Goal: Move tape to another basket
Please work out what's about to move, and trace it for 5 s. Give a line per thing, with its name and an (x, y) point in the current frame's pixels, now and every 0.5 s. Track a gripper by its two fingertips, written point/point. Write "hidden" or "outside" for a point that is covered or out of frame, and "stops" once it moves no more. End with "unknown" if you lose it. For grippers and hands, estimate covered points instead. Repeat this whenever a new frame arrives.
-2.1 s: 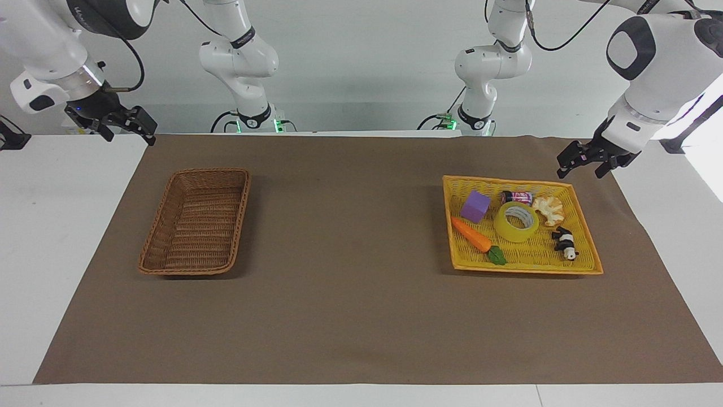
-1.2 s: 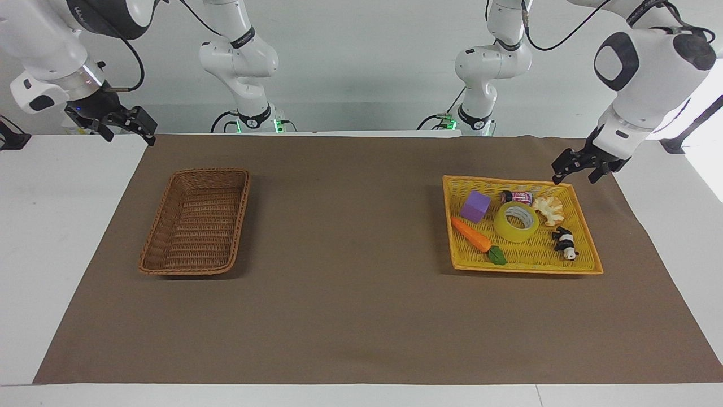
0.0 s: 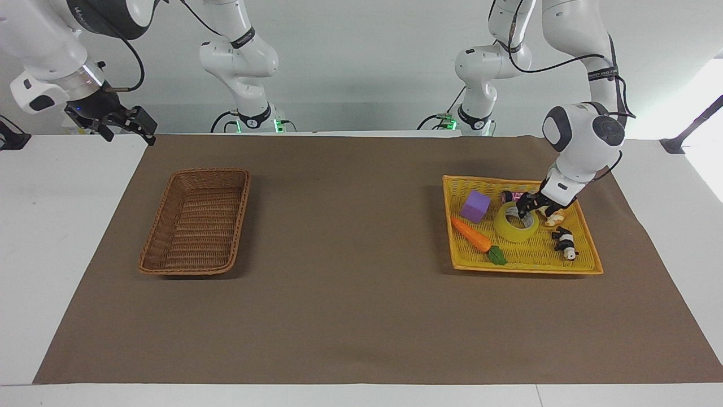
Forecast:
yellow tape roll: (516, 222) (516, 222) (524, 218) (536, 212) (478, 208) (418, 191) (371, 174) (369, 174) stops
robot's left gripper: (521, 217)/(546, 215) (521, 222)/(537, 220) (525, 223)/(531, 223) (544, 215)/(551, 214) (490, 209)/(497, 208) (426, 194)/(432, 194) (381, 179)/(388, 179) (380, 179)/(387, 179) stops
robot's right gripper: (112, 138)/(151, 142) (112, 138)/(151, 142) (112, 138)/(151, 142) (112, 138)/(151, 142) (111, 131)/(150, 135) (125, 136)/(166, 134) (165, 138)/(199, 127) (204, 134)/(230, 115) (246, 137)/(264, 113) (287, 156)/(304, 135) (316, 167)/(334, 146)

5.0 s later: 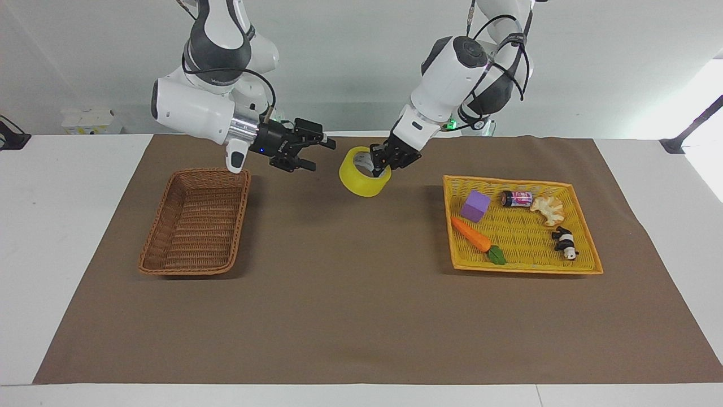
yellow tape roll: (365, 171) (363, 171) (361, 170) (361, 169) (361, 168) (362, 168) (363, 168) (363, 168) (363, 168) (348, 171) (279, 175)
robot's left gripper: (375, 177)/(382, 177) (375, 177)/(382, 176) (372, 175)/(379, 175) (372, 174)/(379, 174) (372, 174)/(379, 174) (373, 174)/(379, 174) (373, 174)/(380, 173) (373, 173)/(380, 173) (370, 172)/(385, 172) (407, 163)/(436, 160) (499, 186)/(527, 177)
robot's right gripper: (316, 167)/(335, 146) (328, 170)/(347, 152) (333, 169)/(351, 151) (333, 174)/(351, 157) (333, 173)/(352, 157) (338, 171)/(355, 155) (344, 169)/(358, 156) (345, 168)/(357, 158) (345, 168)/(357, 158) (333, 170)/(343, 160) (266, 176)/(275, 167)

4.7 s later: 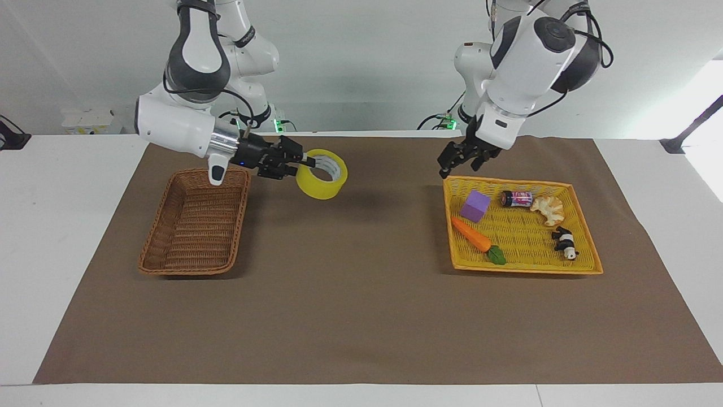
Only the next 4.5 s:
yellow tape roll: (321, 174) (243, 175) (213, 184) (211, 186) (211, 190) (210, 193) (205, 200) stops
robot's left gripper: (447, 177)/(476, 170) (549, 187)/(577, 180) (584, 179)/(610, 172) (582, 179)/(608, 173) (568, 176)/(600, 171) (559, 167)/(594, 165) (551, 160)/(588, 160) (538, 162)/(575, 163) stops
robot's right gripper: (304, 174)/(313, 164) (232, 175)/(241, 166) (199, 184)/(207, 176) (197, 187)/(206, 179) (197, 191)/(206, 184) (196, 194)/(206, 187) (186, 197)/(203, 185) (165, 196)/(189, 181) (147, 163)/(182, 153) (116, 136)/(155, 135)

